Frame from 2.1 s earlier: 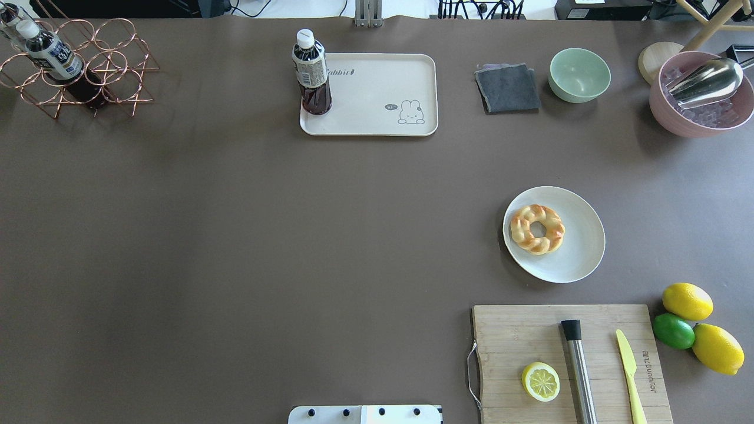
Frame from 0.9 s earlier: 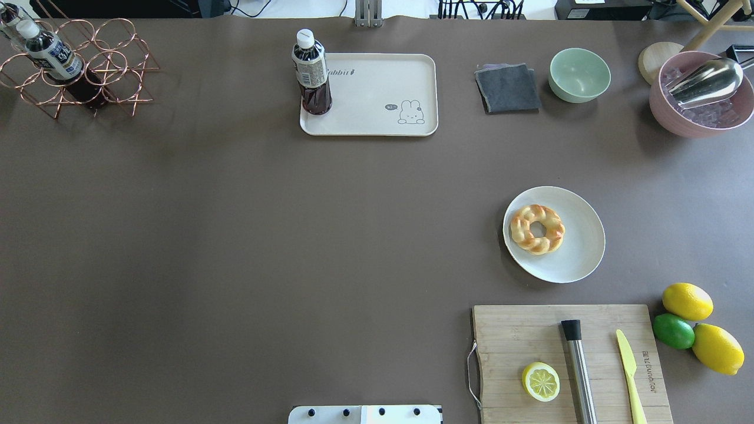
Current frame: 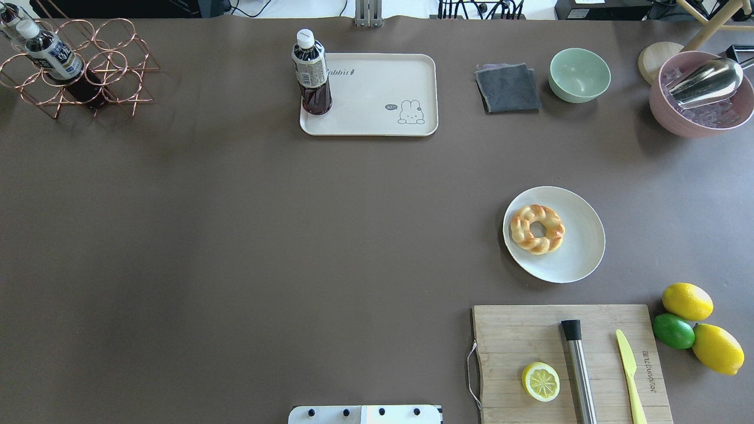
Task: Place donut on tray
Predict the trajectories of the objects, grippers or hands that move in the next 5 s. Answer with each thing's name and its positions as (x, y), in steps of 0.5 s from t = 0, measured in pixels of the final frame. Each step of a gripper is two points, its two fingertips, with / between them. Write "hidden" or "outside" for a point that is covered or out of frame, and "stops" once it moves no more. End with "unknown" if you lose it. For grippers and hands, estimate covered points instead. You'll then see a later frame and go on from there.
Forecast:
black robot gripper: outside outside outside outside outside outside outside (624, 197)/(664, 202) (590, 222)/(631, 224) (580, 233)/(616, 235) (589, 236)/(604, 238)

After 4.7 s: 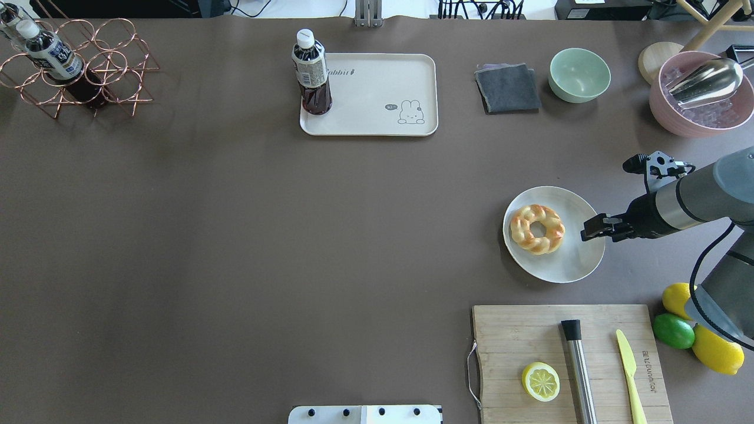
white round plate: (554, 234) (554, 233) (550, 223) (527, 180) (503, 138) (461, 100) (411, 75) (396, 85) (386, 92) stops
golden twisted donut: (537, 230) (537, 229) (531, 219) (509, 177) (487, 134) (447, 95) (401, 69) (386, 80) (377, 86) stops
black robot gripper: (582, 236)/(614, 238) (594, 235)/(599, 236) (595, 220)/(599, 221) (571, 183)/(576, 184) (547, 145)/(552, 147) (504, 113)/(508, 116) (449, 92)/(456, 97) (423, 93)/(441, 107) (404, 91)/(432, 113) (399, 86)/(435, 113) (407, 82)/(442, 110)

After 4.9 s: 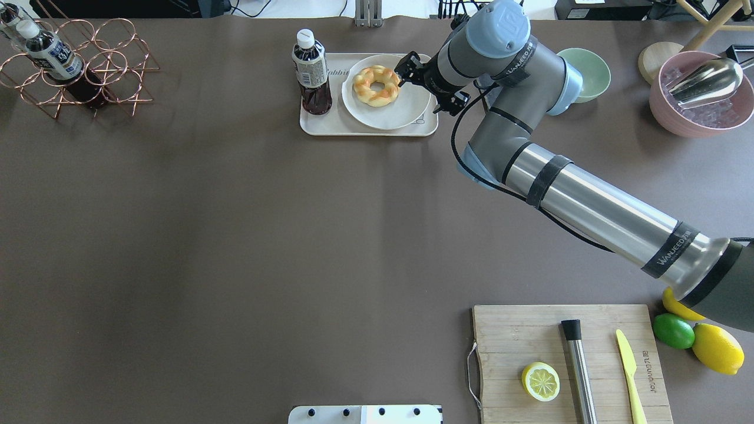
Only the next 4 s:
black robot gripper: (399, 85)/(435, 112) (428, 73)/(463, 103) (500, 88)/(538, 112) (632, 124)/(670, 138) (720, 132)/(753, 144) outside outside outside outside

